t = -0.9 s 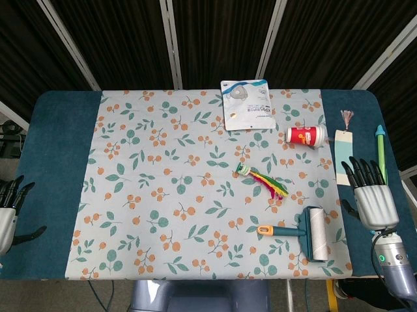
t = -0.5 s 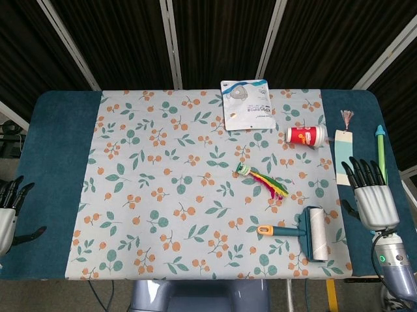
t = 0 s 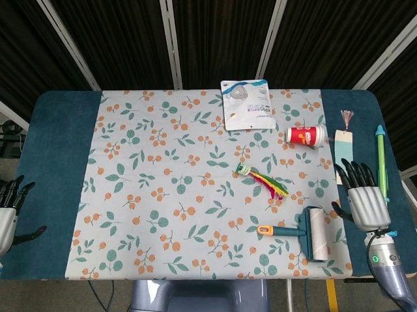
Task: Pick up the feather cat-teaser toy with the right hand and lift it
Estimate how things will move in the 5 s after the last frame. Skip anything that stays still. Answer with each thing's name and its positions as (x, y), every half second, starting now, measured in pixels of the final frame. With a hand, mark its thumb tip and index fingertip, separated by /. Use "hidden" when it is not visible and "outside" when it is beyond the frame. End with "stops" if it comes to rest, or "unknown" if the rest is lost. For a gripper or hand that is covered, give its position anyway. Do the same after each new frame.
colorful feather toy: (263, 181) (263, 181) (263, 181) (263, 181) (263, 181) (263, 181) (263, 181) (263, 181) (261, 180) (265, 176) (277, 175)
right robot hand: (333, 203)/(336, 164) (293, 206)/(294, 180) (271, 203)/(272, 183) (272, 198)/(273, 180) (274, 194)/(276, 180) (275, 193)/(277, 182) (277, 192)/(278, 183) (278, 191)/(279, 185) (276, 188)/(277, 182) (279, 176)/(280, 169) (283, 166)/(283, 159)

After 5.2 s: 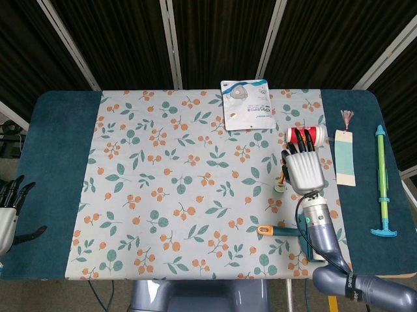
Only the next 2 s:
right robot hand: (284, 164)/(284, 157) (288, 162)/(288, 155) (289, 165)/(290, 152) (279, 181)/(286, 153) (298, 180)/(293, 150)

